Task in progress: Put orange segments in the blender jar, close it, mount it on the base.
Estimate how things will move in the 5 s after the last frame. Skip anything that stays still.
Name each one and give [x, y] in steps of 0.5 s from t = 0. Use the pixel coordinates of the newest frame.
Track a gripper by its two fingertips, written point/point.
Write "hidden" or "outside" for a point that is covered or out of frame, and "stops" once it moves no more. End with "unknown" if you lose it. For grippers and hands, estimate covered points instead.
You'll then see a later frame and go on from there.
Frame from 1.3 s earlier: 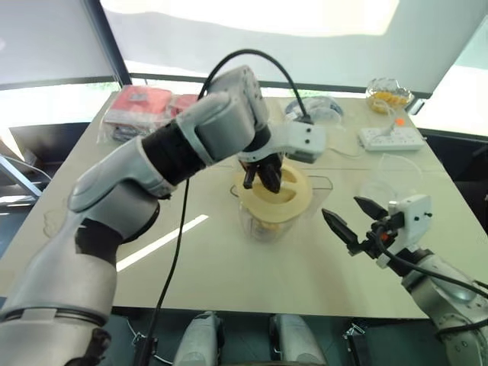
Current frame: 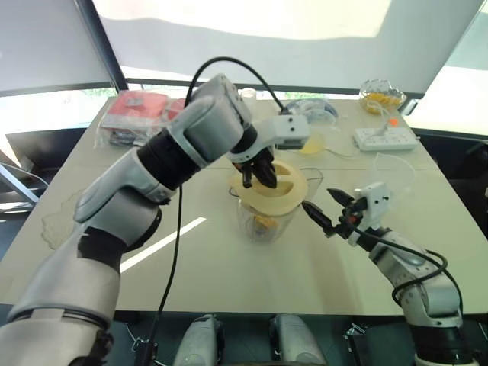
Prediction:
clear blender jar: [269, 206] [272, 208] [275, 210] [280, 212] [279, 211] [279, 209] [288, 198] [342, 63] [321, 50] [280, 75] [276, 83]
pale yellow blender lid: [271, 188] [273, 189] [277, 192] [283, 194] [281, 193] [282, 190] [291, 176] hidden hidden [286, 17] [280, 34]
left gripper: [274, 188]/[273, 171] [277, 190]/[276, 174] [280, 192]/[279, 177] [287, 194]/[284, 180] [285, 192]/[280, 168] [286, 186]/[280, 154] [256, 132]/[241, 103] [239, 171]/[222, 145] [233, 187]/[216, 162] [230, 191]/[210, 168] [231, 190]/[211, 168]
right gripper: [302, 201]/[327, 189] [302, 202]/[321, 190] [306, 204]/[319, 195] [312, 206]/[320, 200] [311, 204]/[320, 198] [313, 203]/[321, 196] [324, 192]/[332, 185] [401, 45]/[409, 39] [375, 32]/[382, 26] [319, 59]/[326, 55] [312, 71]/[319, 66]

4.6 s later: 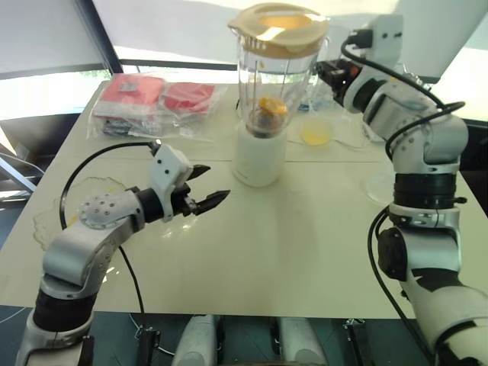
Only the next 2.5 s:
clear blender jar: [277, 79] [276, 84] [274, 88] [273, 90] stops
pale yellow blender lid: [281, 27] [279, 35] [278, 43] [276, 44] [274, 47] [273, 47]
right gripper: [315, 67]/[321, 63] [312, 72]/[318, 67] [309, 76]/[316, 72] [308, 79]/[315, 75] [307, 84]/[314, 80] [307, 84]/[313, 80]

